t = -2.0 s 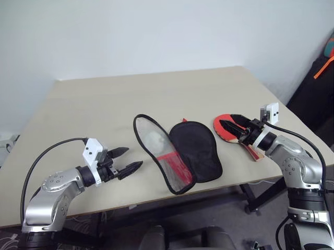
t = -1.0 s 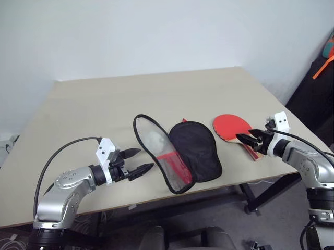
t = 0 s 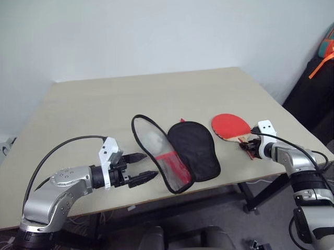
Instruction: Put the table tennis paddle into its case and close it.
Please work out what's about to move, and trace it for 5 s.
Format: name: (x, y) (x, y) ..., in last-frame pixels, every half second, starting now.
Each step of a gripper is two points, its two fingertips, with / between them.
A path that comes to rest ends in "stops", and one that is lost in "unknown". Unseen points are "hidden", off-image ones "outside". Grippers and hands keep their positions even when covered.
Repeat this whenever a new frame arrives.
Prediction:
red table tennis paddle: (234, 132) (215, 129) (192, 124) (194, 139) (196, 138) (199, 138) (199, 140) stops
red and black paddle case: (178, 154) (178, 154) (179, 154) (180, 154) (181, 153) (183, 152) (186, 151) (190, 149) (196, 148) (201, 146) (202, 147)
white and blue plush zipper charm: (153, 142) (154, 142) (154, 142) (154, 142) (155, 141) (157, 141) (158, 141) (160, 141) (164, 141) (167, 141) (168, 142)
left gripper: (147, 155)/(158, 172) (148, 154)/(159, 170) (148, 154)/(159, 170) (148, 151)/(160, 167) (149, 152)/(160, 167) (149, 152)/(159, 168) (149, 153)/(159, 168) (160, 150)/(170, 165) (172, 149)/(182, 162) (183, 149)/(193, 160) (188, 159)/(198, 164)
right gripper: (240, 145)/(245, 143) (221, 144)/(226, 142) (197, 142)/(203, 140) (200, 154)/(206, 151) (203, 154)/(208, 151) (206, 154)/(211, 150) (201, 147)/(213, 145) (206, 137)/(219, 135) (211, 134)/(223, 131) (215, 130)/(226, 128) (210, 133)/(226, 130)

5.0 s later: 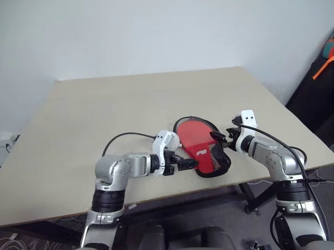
red table tennis paddle: (200, 141) (200, 141) (201, 141) (201, 141) (202, 141) (205, 146) (203, 155) stops
red and black paddle case: (202, 147) (202, 147) (203, 147) (204, 147) (204, 147) (208, 151) (204, 160) stops
left gripper: (188, 159)/(198, 164) (198, 154)/(204, 157) (201, 151)/(207, 154) (196, 155)/(200, 157) (193, 158)/(196, 160) (197, 162)/(200, 165) (189, 175)/(192, 177) (187, 166)/(190, 168) (173, 139)/(175, 142) (171, 144)/(175, 146) (179, 150)/(182, 152)
right gripper: (210, 133)/(226, 130) (216, 128)/(232, 126) (216, 125)/(233, 123) (218, 124)/(235, 123) (220, 123)/(238, 122) (218, 123)/(236, 122) (216, 123)/(234, 122) (208, 127)/(225, 125) (194, 139)/(209, 133) (189, 143)/(201, 139) (200, 134)/(211, 132)

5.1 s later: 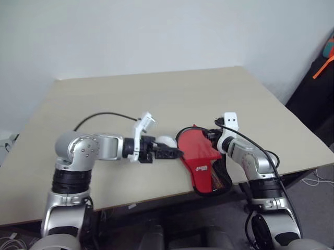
red table tennis paddle: (203, 154) (203, 154) (205, 155) (206, 154) (208, 159) (212, 168) stops
red and black paddle case: (204, 160) (204, 160) (206, 160) (208, 160) (210, 165) (213, 174) stops
white and blue plush zipper charm: (165, 146) (165, 146) (165, 146) (166, 146) (168, 147) (172, 149) (171, 149) (170, 149) (169, 149) (168, 148) (166, 148)
left gripper: (180, 151)/(184, 154) (190, 174)/(194, 177) (203, 168)/(206, 171) (206, 179)/(210, 182) (206, 185)/(210, 189) (210, 195)/(214, 199) (207, 191)/(211, 194) (199, 182)/(203, 184) (187, 163)/(193, 169) (177, 147)/(185, 155) (167, 130)/(177, 142)
right gripper: (202, 132)/(213, 131) (209, 122)/(220, 122) (211, 122)/(221, 121) (213, 122)/(224, 121) (214, 121)/(225, 121) (214, 121)/(224, 121) (212, 122)/(222, 121) (208, 125)/(218, 124) (202, 133)/(214, 132) (197, 140)/(211, 137) (193, 148)/(209, 143)

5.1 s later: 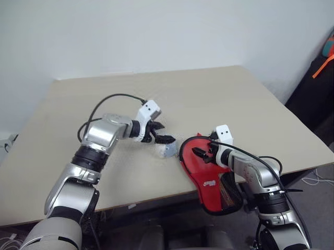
white and blue plush zipper charm: (166, 148) (165, 154) (165, 150) (167, 141) (170, 130) (176, 125) (187, 121) (193, 120) (200, 121) (215, 127) (223, 130)
left gripper: (165, 127)/(176, 139) (163, 143)/(171, 161) (164, 142)/(170, 155) (167, 134)/(172, 144) (170, 125)/(174, 133) (176, 119)/(180, 127) (188, 115)/(192, 123) (194, 115)/(198, 122) (200, 116)/(204, 124) (214, 123)/(218, 132) (220, 127)/(227, 139)
right gripper: (192, 149)/(208, 144) (192, 149)/(208, 144) (194, 149)/(206, 145) (196, 149)/(205, 146) (199, 149)/(205, 146) (200, 150)/(206, 147) (200, 153)/(206, 150) (199, 156)/(205, 151) (198, 157)/(204, 152) stops

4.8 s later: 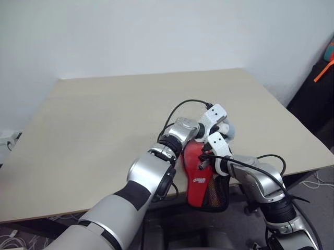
red table tennis paddle: (206, 166) (206, 167) (208, 167) (209, 167) (209, 167) (209, 167) (210, 167) (212, 168) (215, 168) stops
red and black paddle case: (206, 172) (206, 173) (208, 173) (208, 173) (208, 173) (209, 173) (210, 173) (212, 174) (215, 174) stops
white and blue plush zipper charm: (224, 131) (223, 131) (225, 136) (224, 142) (224, 144) (227, 146) (231, 149) (237, 156) (253, 165) (262, 194) (259, 221)
left gripper: (222, 127)/(227, 137) (220, 127)/(229, 140) (218, 129)/(227, 142) (210, 132)/(218, 146) (200, 135)/(208, 151) (209, 153)/(214, 171) (208, 153)/(214, 171) (214, 155)/(219, 173) (217, 155)/(221, 174) (218, 155)/(222, 173) (218, 153)/(224, 171)
right gripper: (198, 157)/(204, 153) (194, 160)/(202, 154) (191, 157)/(201, 149) (194, 144)/(200, 134) (210, 133)/(219, 125) (220, 141)/(235, 132) (225, 148)/(237, 142) (236, 155)/(245, 151) (252, 164)/(260, 159) (261, 194)/(269, 187) (261, 227)/(264, 215)

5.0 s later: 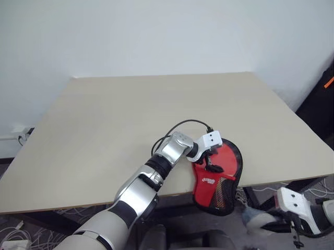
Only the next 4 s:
red table tennis paddle: (216, 170) (215, 169) (213, 169) (212, 168) (212, 167) (210, 167) stops
red and black paddle case: (217, 176) (215, 176) (213, 175) (212, 174) (211, 173) (209, 172) (208, 172) stops
white and blue plush zipper charm: (259, 221) (243, 247) (224, 243) (209, 232) (184, 212) (193, 187) (180, 189) (183, 185) (181, 185)
left gripper: (218, 153)/(224, 171) (216, 151)/(223, 168) (210, 146)/(218, 163) (210, 146)/(217, 163) (208, 146)/(215, 163) (208, 146)/(215, 162) (208, 146)/(215, 162) (207, 146)/(214, 162) (199, 141)/(207, 157)
right gripper: (261, 227)/(264, 215) (245, 249)/(247, 240) (230, 249)/(229, 235) (211, 235)/(216, 224) (183, 212)/(188, 204) (193, 185)/(198, 174) (178, 186)/(185, 176) (189, 174)/(197, 152) (205, 164)/(213, 144)

